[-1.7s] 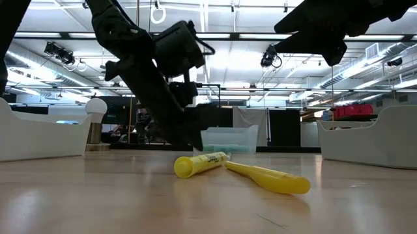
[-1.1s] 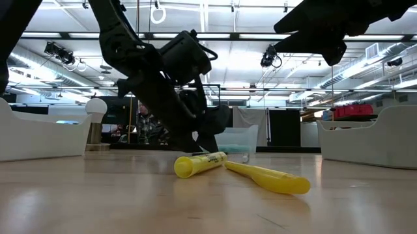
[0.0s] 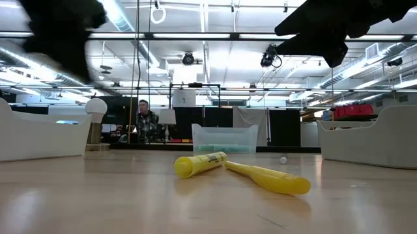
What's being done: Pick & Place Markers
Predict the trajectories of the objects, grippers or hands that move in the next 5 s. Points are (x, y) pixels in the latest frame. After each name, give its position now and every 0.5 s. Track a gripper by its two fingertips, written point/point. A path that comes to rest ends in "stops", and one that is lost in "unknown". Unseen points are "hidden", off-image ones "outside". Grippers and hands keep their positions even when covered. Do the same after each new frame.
white marker with black cap: (283, 159) (304, 160) (321, 160) (328, 161) (328, 161) (329, 161) (319, 161) (298, 160) (286, 152) (266, 122) (236, 147)
robot's left gripper: (93, 83)/(95, 82) (13, 135)/(17, 135) (17, 127)/(32, 127) (127, 55)/(133, 39) (158, 37)/(163, 21) (165, 53)/(172, 39) (168, 55)/(175, 42) (168, 55)/(176, 42) (169, 56)/(176, 41) (178, 85)/(187, 71) (219, 71)/(223, 48)
robot's right gripper: (277, 33)/(277, 51) (281, 43)/(281, 61) (280, 38)/(276, 56) (313, 79)/(293, 81) (335, 152)/(309, 146) (346, 163)/(322, 160) (329, 164)/(326, 163) (300, 164)/(284, 158) (291, 165)/(288, 165) (264, 125)/(263, 124) (265, 59)/(265, 58)

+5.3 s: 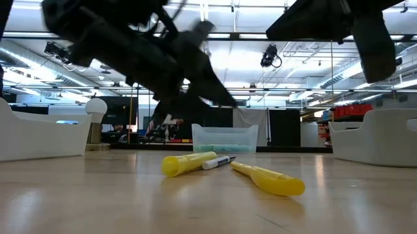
yellow Sharpie highlighter: (189, 163) (205, 164) (194, 164) (116, 160) (38, 156) (33, 155) (28, 155) stops
white marker with black cap: (218, 162) (236, 163) (229, 162) (171, 119) (113, 75) hidden hidden hidden hidden hidden hidden
robot's left gripper: (223, 116)/(235, 103) (231, 151)/(248, 148) (242, 163)/(252, 163) (251, 153)/(254, 153) (141, 85)/(143, 86) (47, 111)/(50, 112) (28, 131)/(38, 134) (87, 90)/(100, 82) (62, 136)/(63, 135) (50, 132)/(50, 132) (43, 148)/(43, 148)
robot's right gripper: (270, 38)/(270, 38) (284, 18)/(284, 18) (287, 18)/(287, 18) (287, 19)/(287, 19) (286, 18)/(286, 18) (286, 19)/(286, 19) (284, 21)/(284, 21) (281, 23)/(281, 22) (276, 29)/(276, 29) stops

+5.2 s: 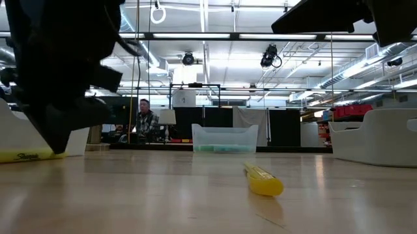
yellow Sharpie highlighter: (27, 155) (27, 155) (33, 157) (39, 160) (46, 162) (123, 150) (201, 138) (237, 129) (241, 124) (238, 125) (232, 129)
robot's left gripper: (57, 151)/(57, 151) (46, 132)/(46, 132) (41, 154)/(41, 154) (84, 128)/(84, 129) (15, 147)/(0, 162) (31, 184)/(27, 189) (149, 162)/(149, 164) (224, 137)/(225, 136) (226, 131)/(228, 131) (222, 122)/(227, 120) (177, 133)/(181, 135)
robot's right gripper: (274, 30)/(274, 30) (274, 31)/(274, 31) (274, 32)/(274, 31) (274, 32)/(274, 32) (273, 32)/(273, 32) (267, 42)/(267, 42) (275, 34)/(273, 36) (282, 106)/(266, 105) (278, 122)/(272, 124) (279, 119)/(277, 121) (262, 83)/(263, 82)

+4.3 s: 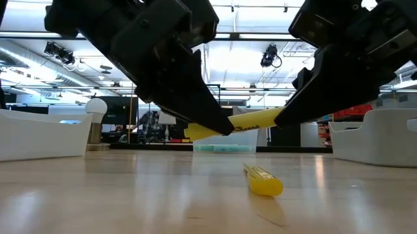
yellow Sharpie highlighter: (240, 124) (234, 127) (229, 131) (223, 135) (222, 136) (226, 139) (230, 141) stops
robot's left gripper: (226, 131)/(229, 130) (178, 118)/(178, 123) (184, 124)/(193, 122) (185, 121)/(195, 120) (185, 121)/(195, 120) (185, 122)/(195, 120) (185, 122)/(195, 120) (185, 121)/(195, 119) (181, 115)/(191, 113) (184, 113)/(195, 111) (190, 115)/(202, 111)
robot's right gripper: (278, 124)/(275, 125) (277, 89)/(278, 89) (247, 103)/(248, 102) (235, 130)/(237, 130) (234, 131)/(236, 130) (235, 117)/(236, 116) (230, 116)/(233, 116) (229, 108)/(230, 108) (237, 22)/(237, 23) (255, 34)/(250, 39) (278, 172)/(238, 161)

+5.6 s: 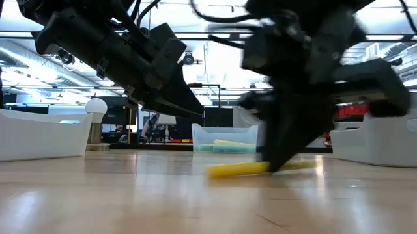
robot's left gripper: (190, 115)/(202, 111) (188, 120)/(200, 118) (190, 119)/(202, 116) (190, 119)/(202, 116) (194, 116)/(207, 111) (210, 95)/(222, 82) (214, 88)/(227, 74) (212, 35)/(214, 33) (158, 14)/(158, 14) (118, 8)/(118, 8) (97, 24)/(97, 24)
robot's right gripper: (271, 176)/(267, 175) (349, 72)/(350, 73) (398, 112)/(400, 112) (385, 146)/(388, 146) (365, 129)/(372, 131) outside/(365, 15) (345, 5)/(344, 6) outside outside (339, 16)/(339, 16) (324, 51)/(324, 51)

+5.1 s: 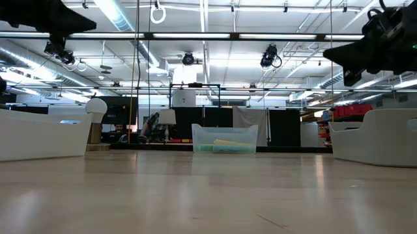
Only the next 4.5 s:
robot's left gripper: (98, 27)/(98, 27) (106, 30)/(106, 30) (112, 47)/(112, 47) (109, 58)/(109, 58) (112, 63)/(112, 63) stops
robot's right gripper: (324, 54)/(324, 54) (325, 59)/(325, 59) (326, 59)/(326, 59) (326, 59)/(326, 59) (326, 59)/(325, 60) (330, 55)/(329, 57) (348, 44)/(345, 46) stops

